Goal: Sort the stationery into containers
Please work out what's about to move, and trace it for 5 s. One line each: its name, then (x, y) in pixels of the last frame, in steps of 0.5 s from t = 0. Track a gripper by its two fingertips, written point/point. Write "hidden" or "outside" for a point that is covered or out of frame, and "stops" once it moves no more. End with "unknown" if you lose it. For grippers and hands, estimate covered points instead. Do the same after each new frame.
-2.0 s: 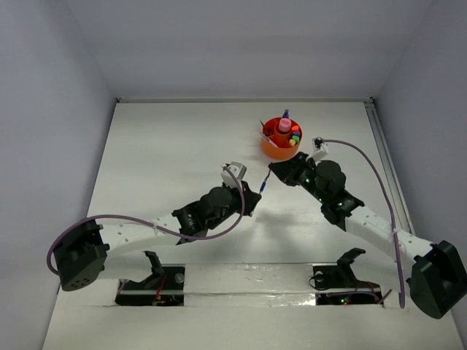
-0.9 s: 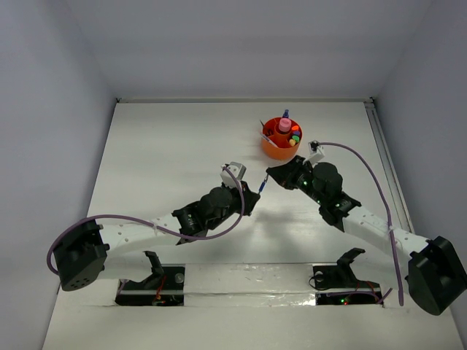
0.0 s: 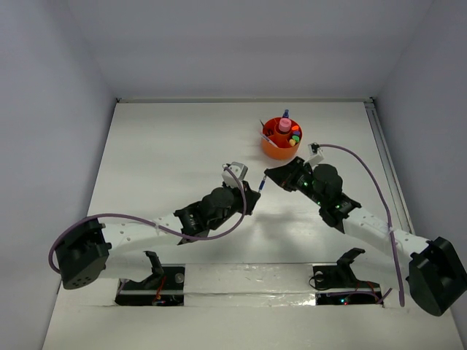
blue-grip ballpoint pen: (258, 195) (258, 193) (255, 193) (250, 192) (244, 195) (247, 220) (247, 215) (276, 160) (279, 136) (275, 132) (272, 135)
dark blue pen cap: (265, 176) (265, 176) (262, 176) (257, 176) (248, 177) (249, 204) (250, 198) (282, 146) hidden hidden hidden
left gripper: (260, 193)/(259, 197) (261, 192)/(260, 196) (258, 191)/(257, 194) (253, 191)/(251, 195) (247, 192)/(245, 195) (242, 164)/(241, 168) (239, 156)/(238, 160) (233, 174)/(233, 177) (229, 189)/(227, 193) (229, 191)/(226, 200) (231, 193)/(225, 205)
right gripper: (265, 170)/(266, 174) (264, 170)/(266, 174) (261, 170)/(263, 174) (256, 170)/(257, 174) (247, 171)/(248, 175) (247, 198)/(249, 201) (248, 192)/(250, 195) (282, 140)/(283, 144) (278, 112)/(280, 114) (269, 113)/(272, 116) (268, 120)/(271, 123)

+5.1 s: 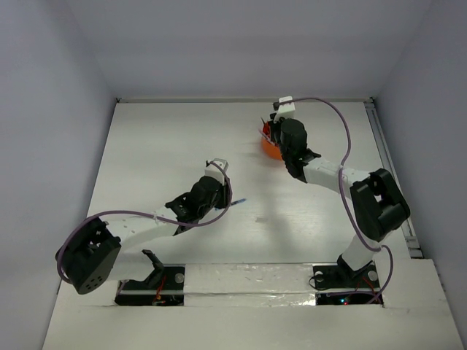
left gripper: (231, 193)/(225, 206) (231, 195)/(225, 208) (230, 196)/(224, 209) (234, 197)/(228, 209) (236, 199)/(230, 213) (235, 200)/(229, 214) (234, 202)/(231, 213) (236, 203)/(233, 213) (236, 203)/(233, 208) (234, 202)/(231, 206) (231, 201)/(229, 205)
right gripper: (268, 122)/(271, 125) (266, 118)/(268, 133) (277, 143)/(281, 160) (269, 211)/(274, 215) (268, 220)/(275, 224) (268, 225)/(275, 226) (266, 230)/(273, 221) (263, 226)/(268, 216) (265, 217)/(268, 212) (258, 216)/(260, 211) (252, 215)/(255, 211)

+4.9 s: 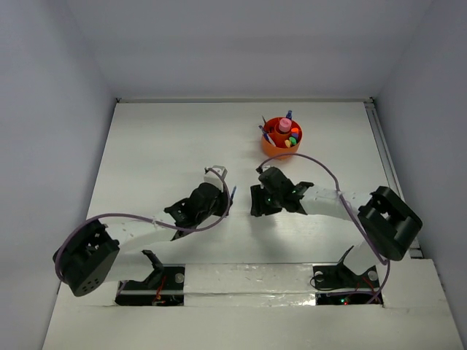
light blue marker pen: (231, 201) (228, 201) (225, 200) (235, 196) (243, 193) stops
clear pen cap: hidden hidden hidden hidden (261, 163) (255, 167) stops
left gripper: (232, 201)/(230, 205) (229, 201)/(227, 205) (226, 201)/(224, 204) (236, 196)/(235, 200) (245, 192)/(243, 196) stops
right gripper: (252, 214)/(255, 211) (254, 215)/(256, 212) (255, 217)/(258, 213) (259, 184)/(261, 185) (259, 159)/(261, 163) (253, 162)/(255, 166) stops

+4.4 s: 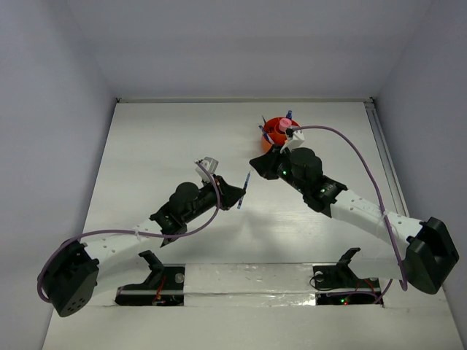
light blue marker pen: (244, 190) (244, 190) (244, 189) (245, 189) (248, 186) (252, 185) (252, 185) (252, 186) (252, 187) (252, 190) (245, 217)
clear pen cap: (251, 166) (251, 167) (251, 168) (252, 168) (256, 166) (258, 165) (255, 165) (258, 167) (261, 170) (261, 173) (262, 188)
left gripper: (245, 190)/(244, 194) (245, 190)/(244, 193) (245, 189)/(244, 193) (246, 189)/(244, 192) (249, 186)/(248, 189) (253, 185)/(251, 188) (253, 185)/(252, 188) (253, 185)/(251, 189) (253, 187)/(251, 190) (254, 185)/(252, 189) (247, 191)/(246, 194)
right gripper: (250, 161)/(252, 165) (249, 162)/(251, 166) (249, 163)/(251, 166) (250, 163)/(252, 167) (255, 161)/(256, 165) (257, 160)/(259, 164) (254, 160)/(255, 163) (256, 162)/(258, 165) (259, 164)/(261, 167) (260, 168)/(261, 172) (261, 183)/(262, 186)

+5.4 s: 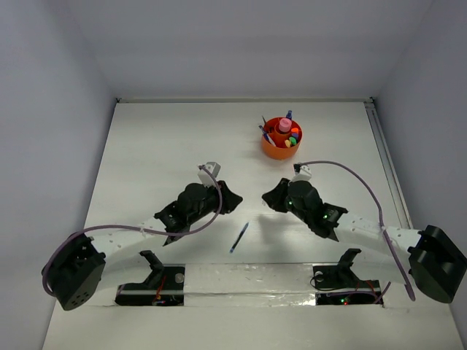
light blue marker pen: (239, 237) (242, 238) (246, 239) (252, 243) (256, 246) hidden (252, 237) (253, 219) (253, 197) (253, 183) (252, 182)
clear pen cap: (264, 201) (270, 205) (275, 205) (280, 204) (284, 203) (284, 203) (287, 202) (278, 186) (266, 167) (258, 155) (258, 154)
left gripper: (242, 198)/(241, 201) (245, 229)/(243, 239) (251, 236)/(246, 246) (257, 239)/(251, 247) (260, 244)/(255, 250) (263, 249)/(259, 254) (259, 242)/(257, 245) (254, 220)/(252, 224) (254, 199)/(252, 203) (254, 186)/(252, 190) (253, 185)/(251, 189)
right gripper: (262, 195)/(263, 199) (268, 200)/(270, 203) (273, 200)/(274, 204) (278, 199)/(280, 203) (282, 198)/(284, 202) (283, 198)/(284, 202) (285, 197)/(287, 200) (276, 181)/(278, 184) (264, 161)/(266, 165) (257, 149)/(258, 153) (256, 149)/(258, 152)

